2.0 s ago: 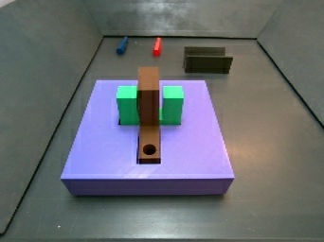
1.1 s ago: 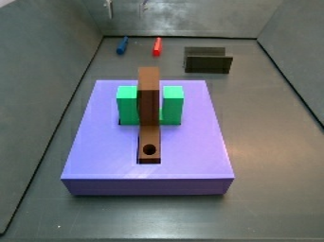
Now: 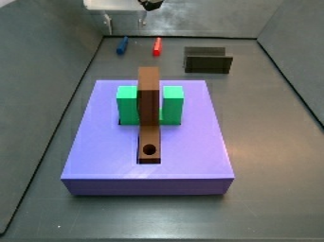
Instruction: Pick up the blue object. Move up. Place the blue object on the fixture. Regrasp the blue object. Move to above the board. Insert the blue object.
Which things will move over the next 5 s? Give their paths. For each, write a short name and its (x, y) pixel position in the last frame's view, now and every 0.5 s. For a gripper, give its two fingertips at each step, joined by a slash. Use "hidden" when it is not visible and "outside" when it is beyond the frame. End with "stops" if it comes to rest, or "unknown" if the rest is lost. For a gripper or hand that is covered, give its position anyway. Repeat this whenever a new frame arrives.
gripper: (139, 33)/(112, 33) (139, 34)/(112, 34) (138, 36)/(111, 36) (138, 38)/(111, 38) (140, 39)/(114, 39) (138, 44)/(112, 43) (137, 44)/(112, 42) (140, 45)/(115, 44) (137, 50)/(111, 48) (136, 48)/(111, 46) (136, 46)/(111, 44)

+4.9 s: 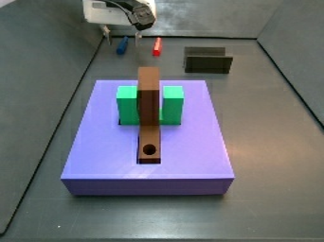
blue peg: (122, 45) (122, 45) (122, 45) (122, 45) (121, 45) (120, 45) (119, 45) (120, 44) (120, 37) (120, 30) (130, 26)
gripper: (136, 46)/(111, 44) (135, 48)/(110, 46) (133, 50)/(108, 48) (133, 52)/(108, 49) (126, 51)/(115, 50) (124, 49)/(113, 48) (124, 49)/(113, 47) (124, 48)/(113, 46) (123, 34)/(111, 33) (123, 34)/(111, 33) (136, 25)/(123, 24)

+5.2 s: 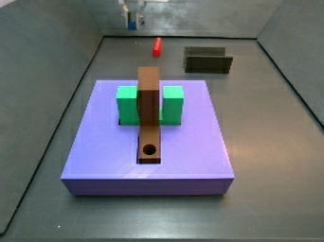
blue peg: (134, 24) (147, 28) (158, 28) (169, 30) (178, 40) (187, 39) (196, 43) (201, 47) (208, 50) (210, 50) (211, 51)
gripper: (140, 28)/(127, 27) (152, 31)/(139, 29) (164, 29)/(150, 28) (175, 32)/(160, 31) (186, 42)/(172, 41) (194, 41)/(180, 40) (203, 45)/(188, 44) (210, 47)/(195, 47) (215, 51)/(201, 51) (221, 48)/(206, 49) (221, 51)/(206, 52)

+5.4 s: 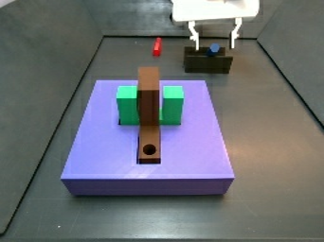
gripper: (231, 47)/(198, 50) (233, 42)/(200, 46) (252, 33)/(217, 41) (269, 25)/(233, 35) (277, 22)/(240, 32) (289, 2)/(250, 13) (286, 2)/(247, 10) (278, 7)/(241, 13) (268, 23)/(231, 30) (259, 35)/(224, 40) (257, 33)/(222, 38)

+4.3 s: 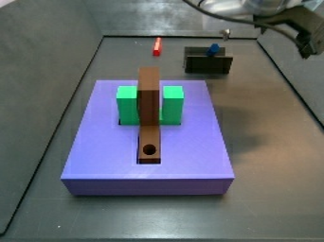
blue peg: (213, 51) (213, 51) (213, 51) (213, 51) (213, 51) (213, 51) (213, 51) (213, 51) (215, 50) (218, 47) (223, 30)
gripper: (262, 31)/(227, 36) (255, 37)/(221, 42) (258, 24)/(223, 28) (246, 23)/(212, 27) (241, 35)/(208, 40) (237, 41)/(205, 46) (232, 47)/(201, 52) (223, 48)/(209, 51) (223, 48)/(209, 50) (224, 45)/(210, 48) (232, 22)/(217, 24)

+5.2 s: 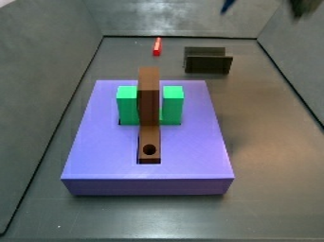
blue peg: (230, 2) hidden hidden hidden hidden (157, 1) (157, 5) (158, 41) (156, 75) (150, 96) (150, 109)
gripper: outside outside outside outside outside outside outside (177, 28)/(140, 26) (173, 70)/(140, 68) (167, 93)/(134, 92) (165, 111)/(134, 110)

